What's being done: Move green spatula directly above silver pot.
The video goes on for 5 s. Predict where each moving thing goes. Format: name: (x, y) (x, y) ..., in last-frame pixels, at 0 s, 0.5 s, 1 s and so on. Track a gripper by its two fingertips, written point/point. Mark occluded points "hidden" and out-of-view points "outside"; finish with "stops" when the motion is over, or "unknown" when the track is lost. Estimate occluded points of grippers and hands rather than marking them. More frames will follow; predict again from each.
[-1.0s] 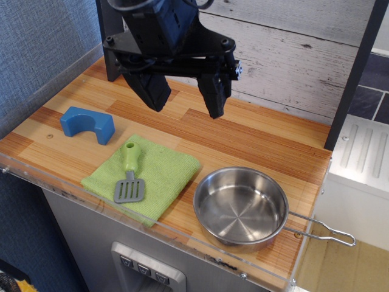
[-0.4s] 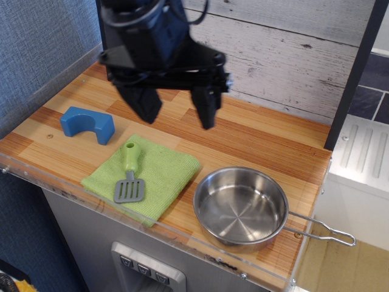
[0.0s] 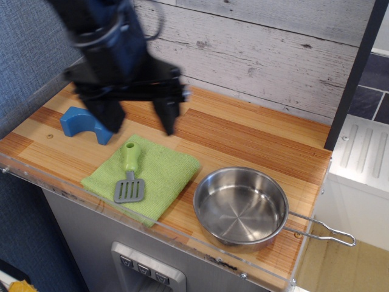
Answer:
green-handled spatula: (130, 173) (130, 173) (130, 173) (129, 174) (128, 175) (132, 168) (157, 134) (225, 88) (275, 113) (277, 142) (280, 156)
black robot gripper: (115, 131)/(170, 134) (82, 144)/(132, 146) (90, 153)/(138, 155) (103, 161)/(139, 162) (116, 169)/(140, 169) (123, 163)/(144, 163) (148, 128)/(168, 128) (215, 85)/(236, 84) (265, 108)/(288, 109) (269, 137)/(290, 138) (269, 153)/(294, 156)

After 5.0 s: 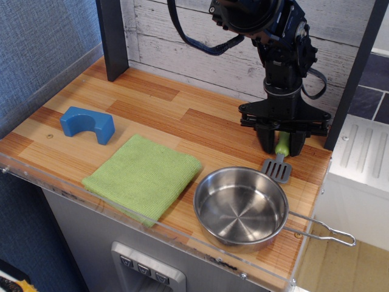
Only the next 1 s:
black robot gripper: (269, 153)/(294, 156) (263, 141)/(305, 145) (264, 125)/(313, 128)

